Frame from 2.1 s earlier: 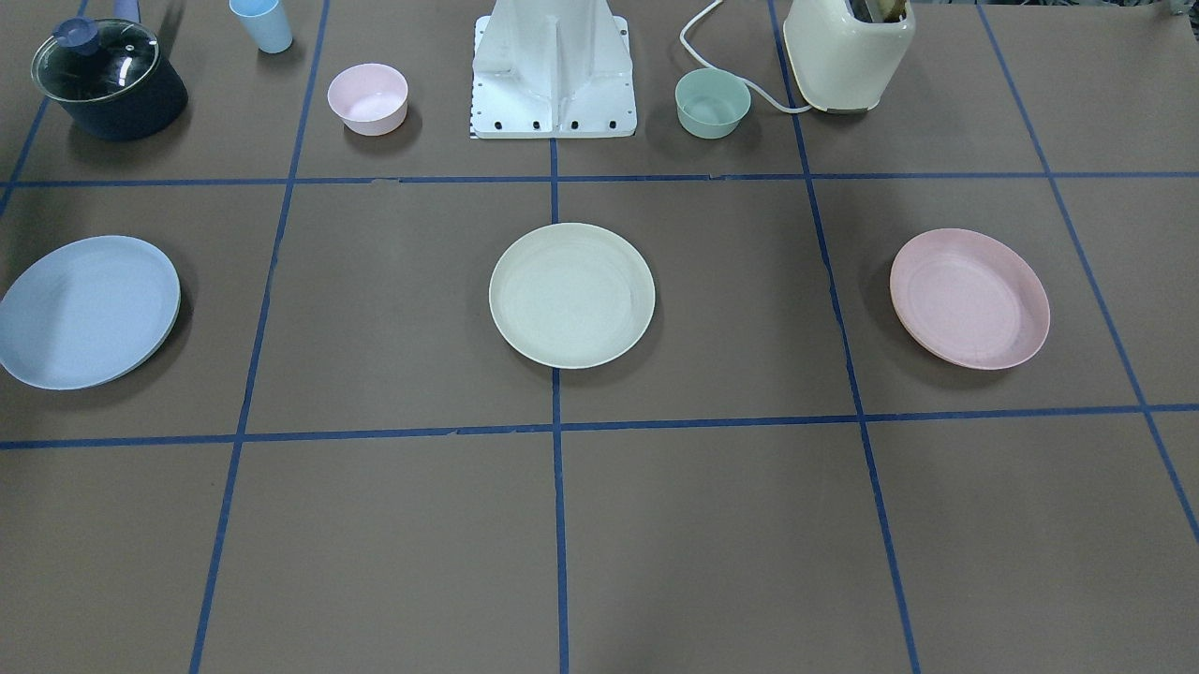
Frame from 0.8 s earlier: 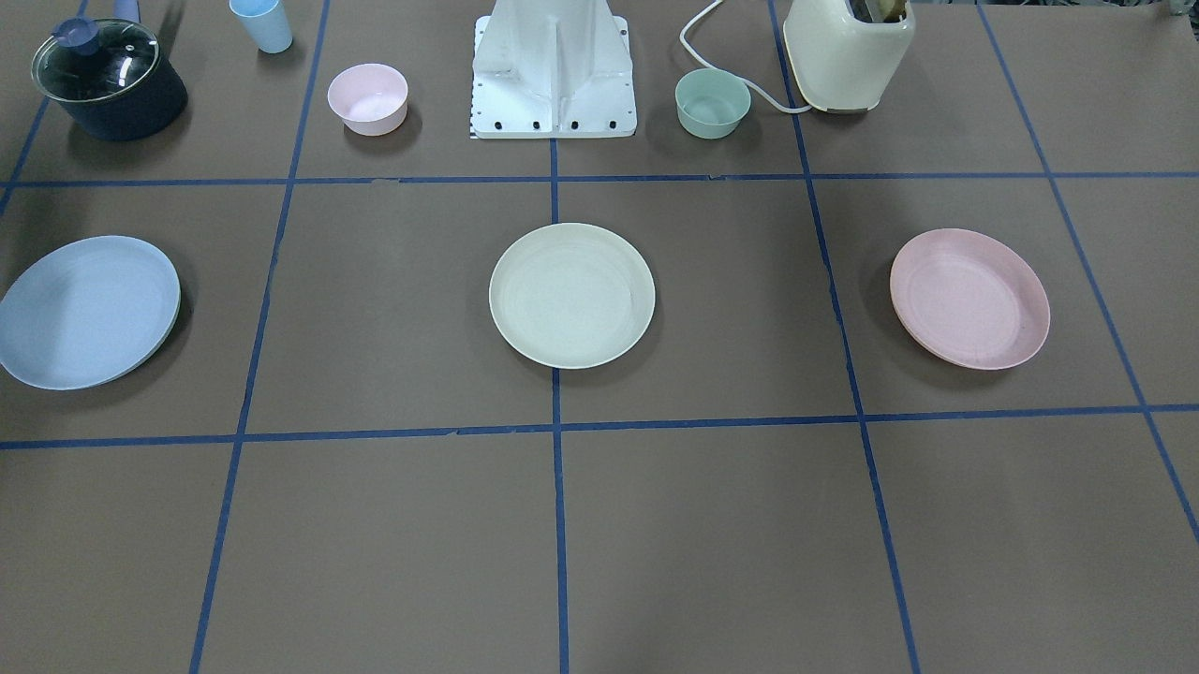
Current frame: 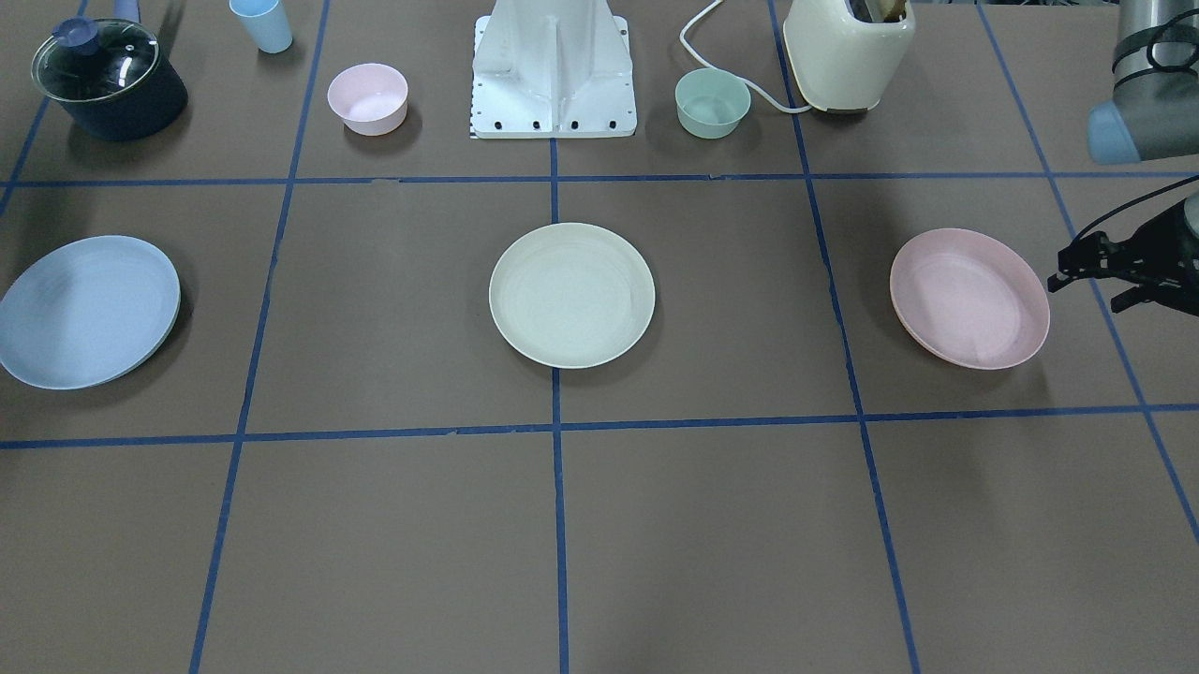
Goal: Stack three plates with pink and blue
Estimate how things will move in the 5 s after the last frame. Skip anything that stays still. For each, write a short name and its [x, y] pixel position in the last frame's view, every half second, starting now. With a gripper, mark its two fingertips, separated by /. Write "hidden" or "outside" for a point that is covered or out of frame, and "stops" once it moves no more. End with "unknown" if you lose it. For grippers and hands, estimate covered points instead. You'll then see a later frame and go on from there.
pink plate: [969, 298] [969, 298] [960, 297] [860, 284] [760, 271] [654, 258] [591, 263] [579, 283] [571, 296] stops
blue plate: [88, 311] [88, 311] [88, 311] [88, 311] [88, 311] [88, 311] [88, 311] [88, 311] [88, 311] [88, 311] [106, 337]
robot's left gripper: [1110, 306]/[1052, 286] [1072, 320]/[1020, 304] [1051, 323]/[1022, 314] [1007, 311]/[1002, 310] [915, 291]/[913, 290] [725, 259]/[722, 259] [663, 254]/[645, 249] [688, 259]/[635, 244] [701, 260]/[645, 242] [700, 254]/[643, 234] [699, 249]/[642, 228]
robot's right gripper: outside outside outside outside outside outside outside outside [16, 326]/outside [35, 350]/outside [28, 358]/[20, 360]

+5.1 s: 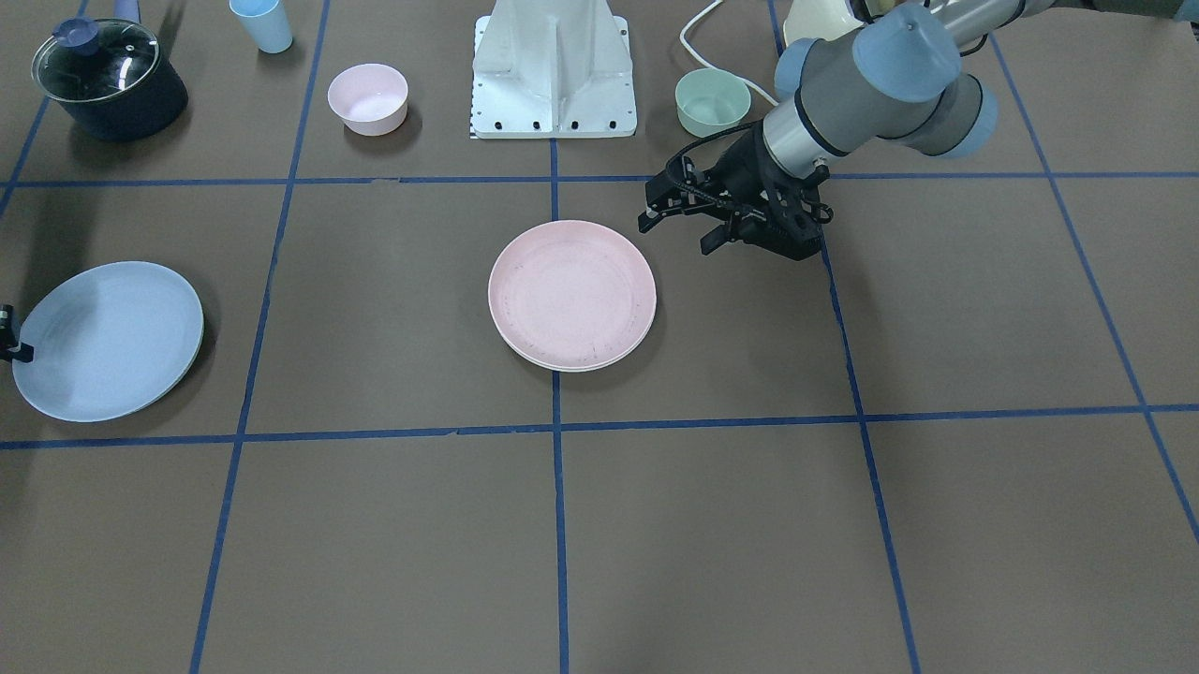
blue plate: [109, 341] [215, 325] [322, 309] [428, 281] [519, 252] [539, 267] [560, 283] [571, 292] stops
robot's left gripper: [698, 249]/[642, 228] [724, 247]/[667, 225] [848, 285]/[790, 259] [957, 297]/[896, 268] [972, 299]/[910, 270] [974, 296]/[912, 268] [993, 298]/[931, 269] [1145, 323]/[1070, 293] outside outside outside
robot's right gripper: [28, 357]/[23, 358] [57, 344]/[53, 345] [188, 320]/[185, 321] [375, 280]/[372, 280] [440, 247]/[437, 247] [484, 249]/[460, 253] [449, 270]/[391, 276] [234, 322]/[169, 328] outside outside outside

